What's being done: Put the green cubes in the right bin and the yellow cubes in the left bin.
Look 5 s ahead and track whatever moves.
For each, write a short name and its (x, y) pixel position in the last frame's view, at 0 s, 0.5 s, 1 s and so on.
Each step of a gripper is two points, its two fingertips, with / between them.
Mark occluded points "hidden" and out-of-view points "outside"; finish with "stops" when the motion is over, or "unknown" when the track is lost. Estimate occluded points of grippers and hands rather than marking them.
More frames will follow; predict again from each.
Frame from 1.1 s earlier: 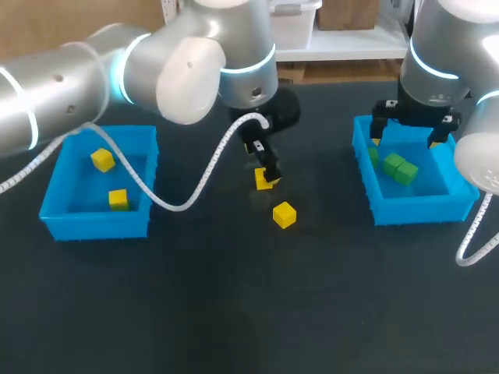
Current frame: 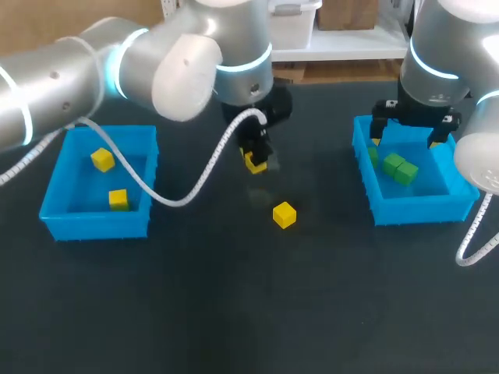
yellow cube: (256, 162) (192, 158) (129, 154) (106, 161) (110, 175) (114, 185) stops
yellow cube: (285, 215) (285, 215) (285, 215) (285, 215) (285, 215) (285, 215) (285, 215) (285, 215) (285, 215) (283, 213) (269, 196)
robot's left gripper: (249, 159)/(256, 169) (186, 105)/(198, 113) (107, 127)/(121, 133) (100, 143)/(124, 154) (176, 113)/(207, 138) (229, 140)/(260, 163) (246, 169)/(281, 190) (253, 183)/(287, 206) (261, 205)/(294, 231) (271, 207)/(292, 224) (270, 194)/(282, 203)

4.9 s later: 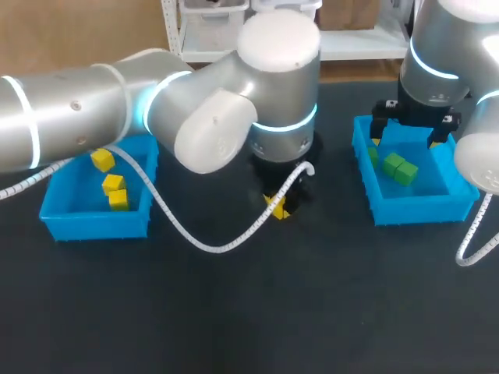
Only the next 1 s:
yellow cube: (279, 206) (229, 154) (152, 130)
robot's left gripper: (272, 204)/(284, 213) (225, 156)/(239, 160) (146, 132)/(163, 134)

